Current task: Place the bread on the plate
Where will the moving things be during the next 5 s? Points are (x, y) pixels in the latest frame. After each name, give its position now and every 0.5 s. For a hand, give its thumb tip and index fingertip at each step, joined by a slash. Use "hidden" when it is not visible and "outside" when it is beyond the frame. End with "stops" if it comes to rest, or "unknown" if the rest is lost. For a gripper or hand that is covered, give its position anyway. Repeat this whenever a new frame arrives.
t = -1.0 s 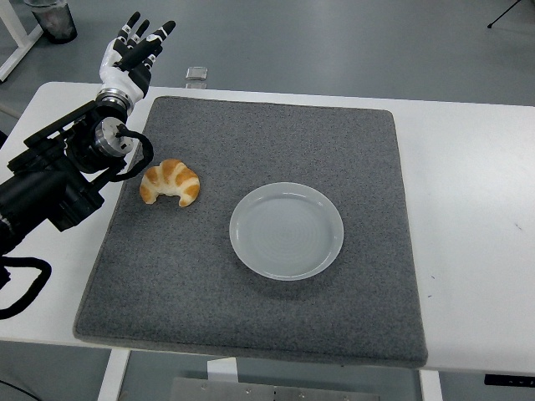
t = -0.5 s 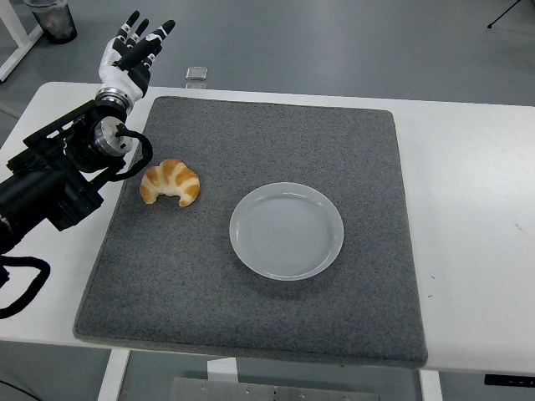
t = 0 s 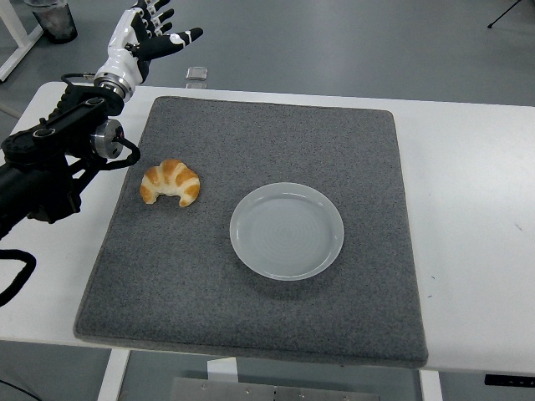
golden striped croissant: (171, 181) (171, 181) (171, 181) (171, 181) (171, 181) (171, 181) (170, 181) (162, 161) (174, 98) (224, 87) (289, 142)
black and white robot hand: (201, 32)/(169, 0) (217, 104)/(214, 44) (157, 160)/(189, 101) (136, 179)/(179, 126) (157, 200)/(197, 150) (171, 203)/(206, 157) (173, 200)/(200, 175) (166, 177)/(189, 156) (181, 114)/(203, 92) (231, 107)/(259, 84) (291, 162)/(326, 144)

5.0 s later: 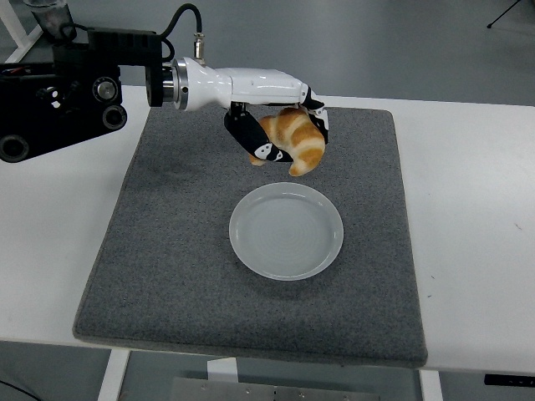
golden striped croissant: (289, 140) (291, 203) (273, 221) (262, 228) (265, 231) (267, 233) (268, 233) (268, 231) stops
black and white robot hand: (291, 160)/(326, 141) (292, 219)/(326, 208) (273, 236)/(305, 226) (263, 241)/(294, 230) (267, 240)/(304, 220) (276, 222)/(328, 180) (296, 167)/(336, 98) (244, 40)/(232, 5) (148, 1)/(123, 1) (163, 18)/(143, 19) (147, 23)/(127, 29)

